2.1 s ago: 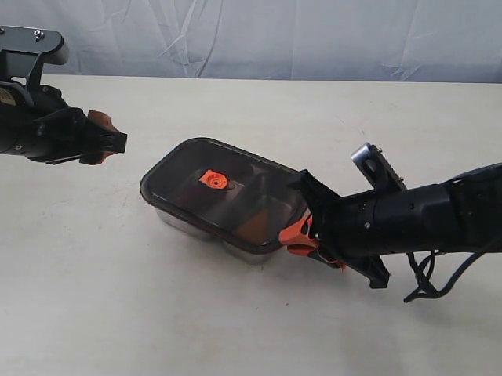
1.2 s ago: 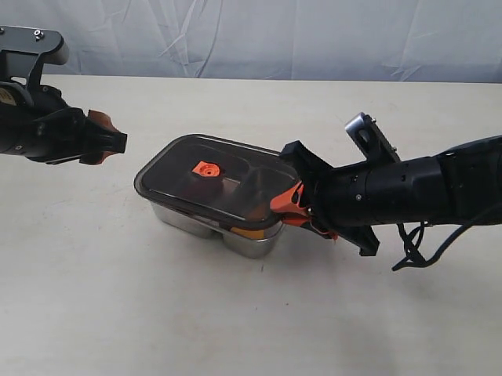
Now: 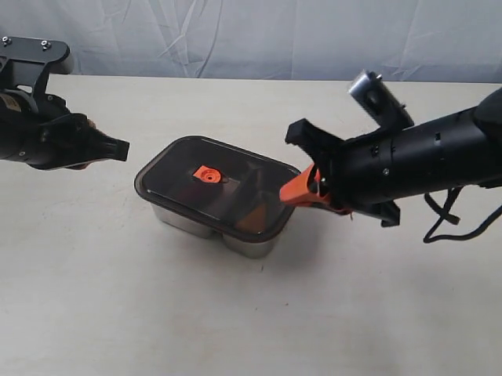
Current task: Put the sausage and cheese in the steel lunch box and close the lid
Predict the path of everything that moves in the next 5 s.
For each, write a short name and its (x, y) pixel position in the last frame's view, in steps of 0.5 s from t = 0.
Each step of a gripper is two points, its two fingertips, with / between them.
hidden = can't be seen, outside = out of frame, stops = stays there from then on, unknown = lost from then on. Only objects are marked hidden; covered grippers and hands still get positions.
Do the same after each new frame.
robot's left gripper: (98, 148)/(111, 151) (104, 147)/(105, 147) (104, 147)/(105, 147) (105, 148)/(105, 149) (167, 146)/(167, 146) (180, 174)/(180, 174) (186, 180)/(186, 180) (191, 183)/(191, 183) (162, 78)/(163, 78) outside outside
robot's right gripper: (285, 192)/(285, 192) (247, 265)/(247, 265) (260, 246)/(260, 246) (244, 201)/(244, 201) (259, 160)/(259, 160) (268, 188)/(268, 188) (266, 197)/(266, 197) (265, 202)/(265, 202) (301, 98)/(301, 98) (469, 111)/(469, 111) (451, 170)/(451, 170)

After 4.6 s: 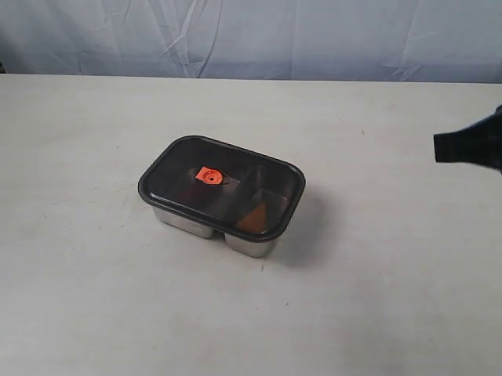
robot's right gripper: (472, 138)/(472, 138) (450, 168)/(450, 168) outside outside outside outside stops

